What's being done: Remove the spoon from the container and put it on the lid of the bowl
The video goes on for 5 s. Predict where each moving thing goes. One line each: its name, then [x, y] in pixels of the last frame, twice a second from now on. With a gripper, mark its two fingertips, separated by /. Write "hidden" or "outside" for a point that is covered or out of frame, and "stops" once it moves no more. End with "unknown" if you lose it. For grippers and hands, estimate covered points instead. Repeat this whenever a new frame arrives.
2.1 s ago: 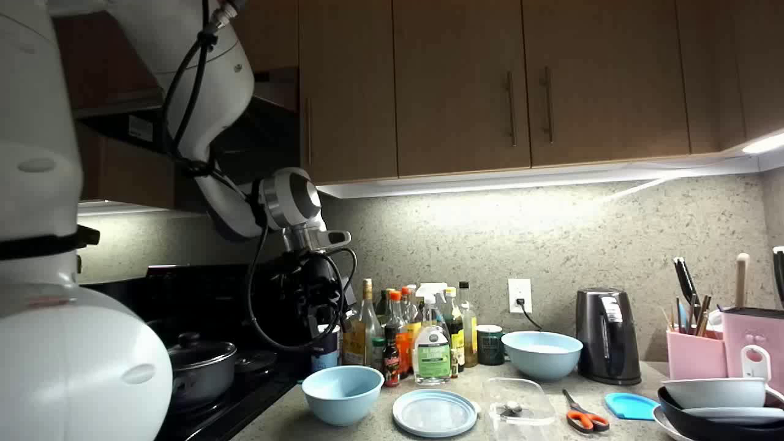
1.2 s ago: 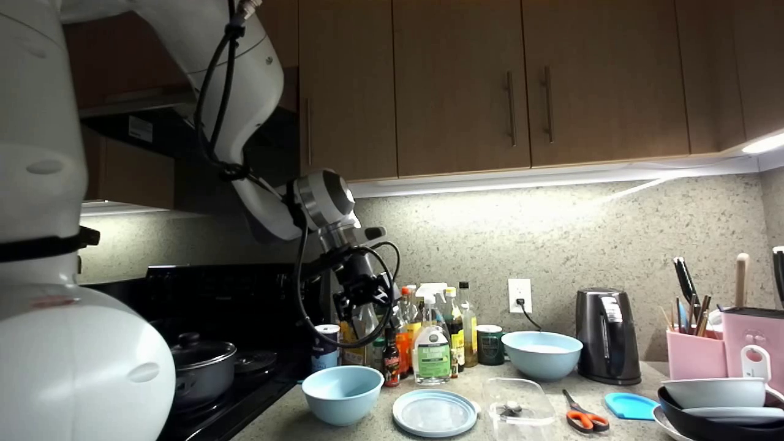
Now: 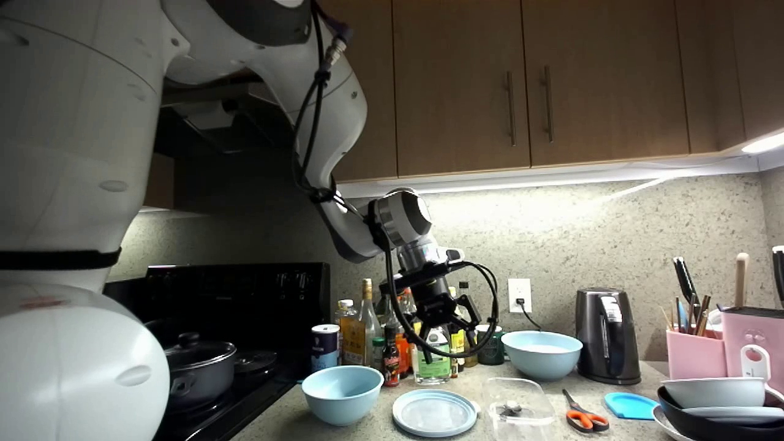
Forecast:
gripper: [474, 353]/[432, 363] [482, 358]/[441, 368] [516, 372]/[475, 381] [535, 382]/[495, 391] [537, 388]/[498, 397] [544, 394]/[505, 404] [524, 384]/[485, 395] [531, 381]/[492, 393] [551, 395]/[511, 406] [548, 396]/[508, 408] [529, 387]/[490, 399]

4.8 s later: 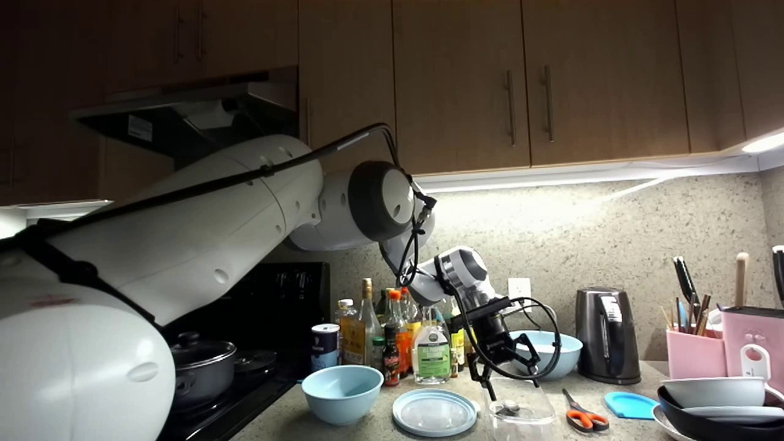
metal spoon: [508, 410] [499, 412] [499, 415] [502, 413] [503, 387] [503, 362] [493, 356] [480, 356] [468, 356] [463, 365] [453, 379]
gripper: [537, 389]/[498, 401] [523, 393]/[482, 402] [527, 412]/[482, 413] [524, 431]/[499, 427] [519, 428]/[512, 427] [511, 380]/[504, 380] [494, 349]/[488, 349] [491, 350]/[484, 351] [470, 368]/[464, 368] [466, 377]/[459, 377] [437, 386]/[430, 386]

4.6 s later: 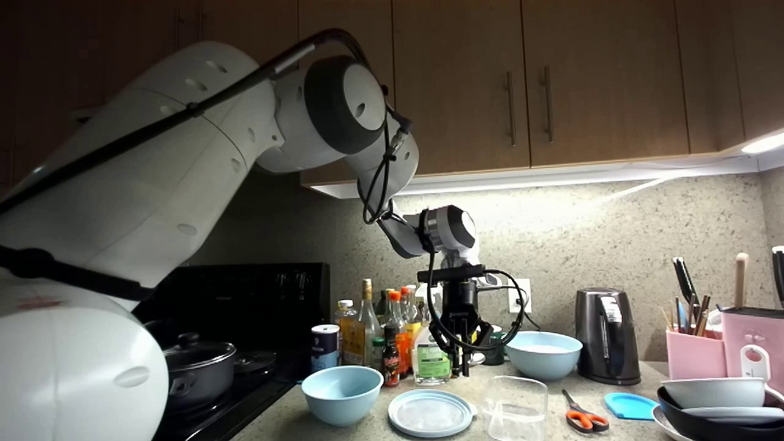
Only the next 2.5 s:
metal spoon: [462, 366] [451, 382] [441, 398] [433, 410] stops
gripper: [465, 376]/[458, 376] [431, 391]/[424, 391] [426, 413]/[420, 413] [437, 420]/[430, 421] [447, 412]/[430, 414] [454, 395]/[418, 400]

